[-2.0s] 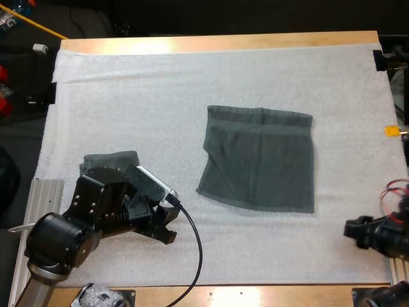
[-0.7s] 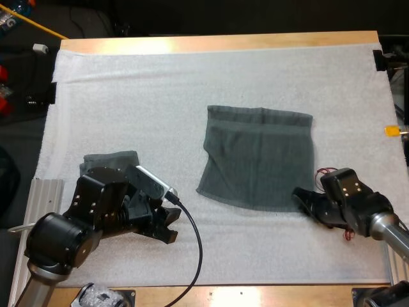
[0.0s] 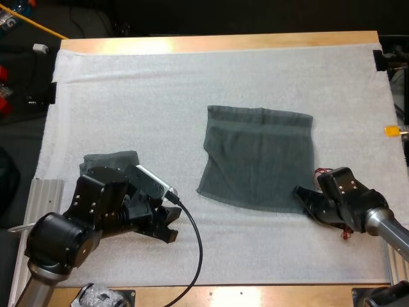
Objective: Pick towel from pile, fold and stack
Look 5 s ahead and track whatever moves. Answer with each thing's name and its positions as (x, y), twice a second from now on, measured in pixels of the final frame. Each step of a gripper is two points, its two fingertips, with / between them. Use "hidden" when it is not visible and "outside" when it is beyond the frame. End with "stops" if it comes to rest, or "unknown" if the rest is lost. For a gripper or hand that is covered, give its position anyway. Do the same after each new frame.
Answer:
dark gray towel: (259, 161) (261, 164) (262, 164) (262, 164) (262, 164) (262, 165) (257, 180) (255, 211) (255, 206) (256, 199) (258, 193)
robot's left gripper: (166, 200)/(183, 208) (190, 190)/(207, 195) (205, 185)/(220, 188) (209, 185)/(224, 187) (209, 187)/(224, 189) (215, 193)/(216, 193) (208, 207)/(209, 207) (216, 251)/(217, 252) (226, 212)/(226, 212) (218, 197)/(219, 197) (214, 179)/(215, 179)
robot's right gripper: (311, 209)/(313, 209) (317, 213)/(317, 213) (317, 214)/(318, 214) (317, 214)/(318, 214) (317, 214)/(318, 214) (317, 214)/(318, 214) (312, 214)/(313, 214) (305, 250)/(306, 250) (290, 230)/(290, 230) (306, 201)/(306, 201) (313, 180)/(313, 181)

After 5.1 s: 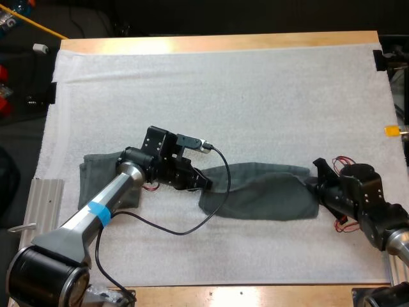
dark gray towel: (258, 192) (257, 191) (256, 190) (256, 190) (256, 190) (256, 190) (256, 190) (256, 190) (256, 190) (264, 192) (279, 195)
robot's left gripper: (214, 178)/(215, 178) (209, 173)/(210, 173) (201, 165)/(223, 167) (186, 167)/(209, 175) (162, 206)/(186, 218) (160, 208)/(183, 220) (162, 210)/(184, 220) stops
robot's right gripper: (314, 180)/(314, 180) (313, 176)/(313, 176) (296, 148)/(314, 157) (299, 169)/(325, 169) (318, 202)/(348, 198) (328, 196)/(362, 191) (312, 187)/(340, 183) (304, 191)/(326, 193) (294, 197)/(312, 200) (305, 206)/(306, 206) (357, 197)/(358, 196)

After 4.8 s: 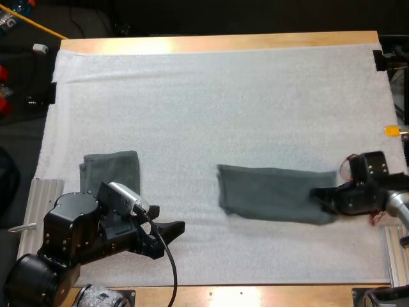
robot's left gripper: (162, 213)/(184, 222) (162, 213)/(184, 222) (162, 213)/(184, 222) (163, 214)/(185, 223) (163, 214)/(185, 223) (164, 215)/(186, 225) (164, 215)/(186, 225) (165, 213)/(186, 225) (185, 193)/(207, 198) (228, 195)/(251, 195) (237, 200)/(259, 195)
robot's right gripper: (330, 205)/(331, 205) (350, 192)/(351, 192) (280, 197)/(281, 196) (261, 200)/(266, 199) (226, 216)/(250, 206) (220, 209)/(245, 200) (260, 206)/(290, 194) (297, 220)/(329, 206) (302, 222)/(333, 207) (305, 226)/(336, 212) (305, 226)/(337, 212)

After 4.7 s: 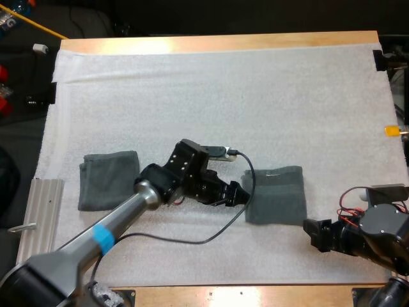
dark gray towel: (274, 196) (274, 196) (275, 196) (277, 195) (260, 190) (213, 180) (145, 171) (117, 170) (114, 174) (112, 177) (113, 178)
robot's left gripper: (234, 195)/(256, 193) (239, 204)/(260, 197) (254, 208)/(277, 202) (273, 207)/(281, 204) (281, 195)/(282, 195) (217, 183)/(218, 183) (143, 164)/(145, 165) (113, 171)/(114, 171) (78, 169)/(107, 173) (98, 174)/(126, 174) (106, 190)/(131, 187)
robot's right gripper: (305, 226)/(337, 212) (305, 226)/(337, 212) (305, 226)/(337, 212) (305, 226)/(337, 212) (305, 226)/(337, 212) (305, 226)/(337, 212) (305, 226)/(337, 212) (305, 226)/(337, 212) (288, 218)/(316, 202) (280, 219)/(305, 201) (280, 220)/(305, 201)

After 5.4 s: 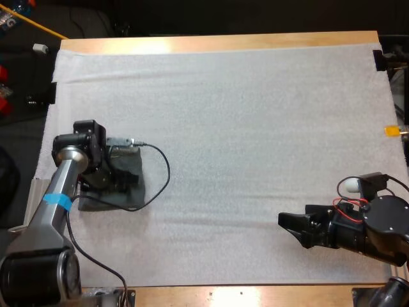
robot's left gripper: (104, 181)/(130, 178) (102, 150)/(128, 146) (108, 158)/(133, 154) (92, 131)/(120, 126) (88, 136)/(118, 131) (90, 153)/(120, 148) (101, 155)/(131, 153) (94, 169)/(125, 168) (81, 207)/(115, 209) (71, 266)/(108, 271) (78, 270)/(113, 275)
robot's right gripper: (280, 220)/(305, 201) (280, 220)/(305, 201) (280, 219)/(305, 201) (280, 219)/(305, 201) (281, 211)/(309, 194) (296, 174)/(328, 162) (354, 168)/(389, 164) (384, 187)/outside (398, 207)/outside (392, 245)/outside (388, 253)/outside

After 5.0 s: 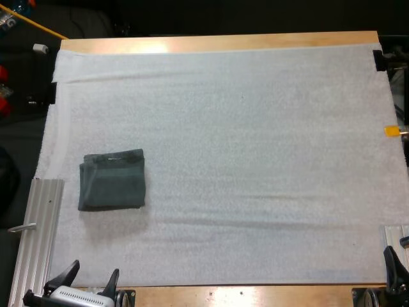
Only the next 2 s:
robot's left gripper: (78, 270)/(113, 275) (79, 228)/(115, 234) (94, 223)/(126, 228) stops
robot's right gripper: (388, 253)/outside (386, 222)/outside (370, 219)/outside stops

